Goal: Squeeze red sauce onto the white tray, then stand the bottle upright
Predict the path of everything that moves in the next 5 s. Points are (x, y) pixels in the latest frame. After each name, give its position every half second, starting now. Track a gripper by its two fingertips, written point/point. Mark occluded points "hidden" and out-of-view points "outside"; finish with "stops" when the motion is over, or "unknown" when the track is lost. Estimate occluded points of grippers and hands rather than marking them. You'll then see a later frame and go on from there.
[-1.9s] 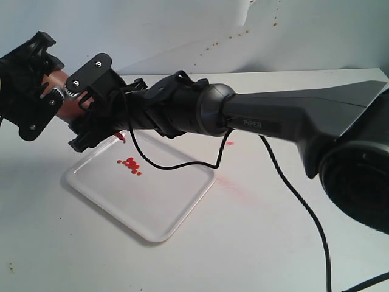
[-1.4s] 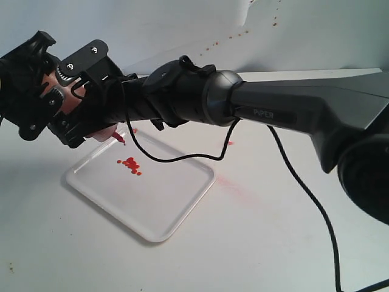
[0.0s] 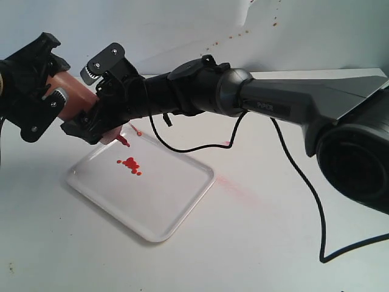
red sauce squeeze bottle: (83, 107) (83, 109) (83, 109) (85, 110) (89, 111) (102, 122) (112, 122) (116, 81) (129, 56) (157, 54) (185, 52)
robot's left gripper: (66, 64)/(44, 93) (67, 65)/(44, 94) (67, 65)/(44, 94) (67, 65)/(45, 94) (69, 65)/(49, 95) (79, 83)/(65, 118) (78, 96)/(81, 136) (91, 79)/(110, 119) (101, 64)/(129, 94) (138, 90)/(160, 111) (175, 73)/(195, 94)
robot's right gripper: (64, 127)/(97, 97) (72, 129)/(94, 106) (72, 129)/(94, 106) (80, 137)/(111, 100) (119, 150)/(140, 125) (163, 121)/(163, 121) (247, 88)/(247, 88) (277, 69)/(277, 69) (256, 67)/(256, 67) (251, 58)/(251, 58) (245, 71)/(261, 66)

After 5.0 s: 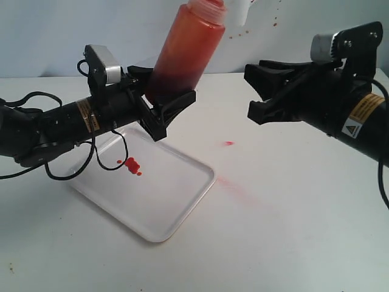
red sauce squeeze bottle: (185, 52) (206, 63) (226, 74) (233, 75) (227, 75) (223, 76) (220, 77) (229, 79) (241, 81) (253, 83) (249, 90)
robot's left gripper: (175, 73)/(195, 94) (186, 76)/(205, 94) (215, 95)/(233, 116) (220, 96)/(237, 118) (221, 97)/(238, 121) (223, 99)/(239, 123) (224, 98)/(240, 122) (219, 88)/(244, 118) stops
robot's right gripper: (245, 71)/(261, 66) (213, 85)/(260, 71) (212, 75)/(257, 64) (205, 70)/(249, 65) (200, 81)/(230, 73) (194, 88)/(225, 71) (193, 88)/(225, 69) (201, 83)/(234, 67) (244, 60)/(282, 53) (232, 83)/(264, 77) (227, 98)/(256, 92)

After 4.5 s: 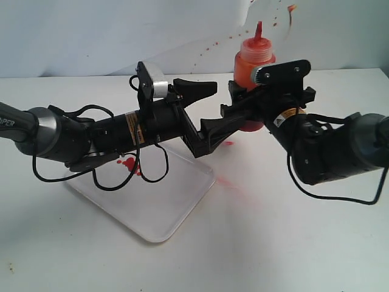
red sauce squeeze bottle: (253, 83) (249, 90) (244, 97) (239, 102) stops
robot's left gripper: (219, 88)/(244, 118) (218, 87)/(244, 117) (215, 83)/(242, 111) (180, 68)/(207, 90) (179, 68)/(206, 91) (179, 68)/(206, 90) (185, 64)/(210, 91) (201, 76)/(201, 76) (140, 37)/(140, 37) outside outside
robot's right gripper: (232, 83)/(264, 77) (227, 98)/(256, 92) (226, 100)/(255, 94) (221, 102)/(249, 94) (213, 108)/(255, 97) (221, 116)/(265, 104) (263, 89)/(315, 76) (332, 52)/(332, 52) (366, 44)/(366, 44) outside outside

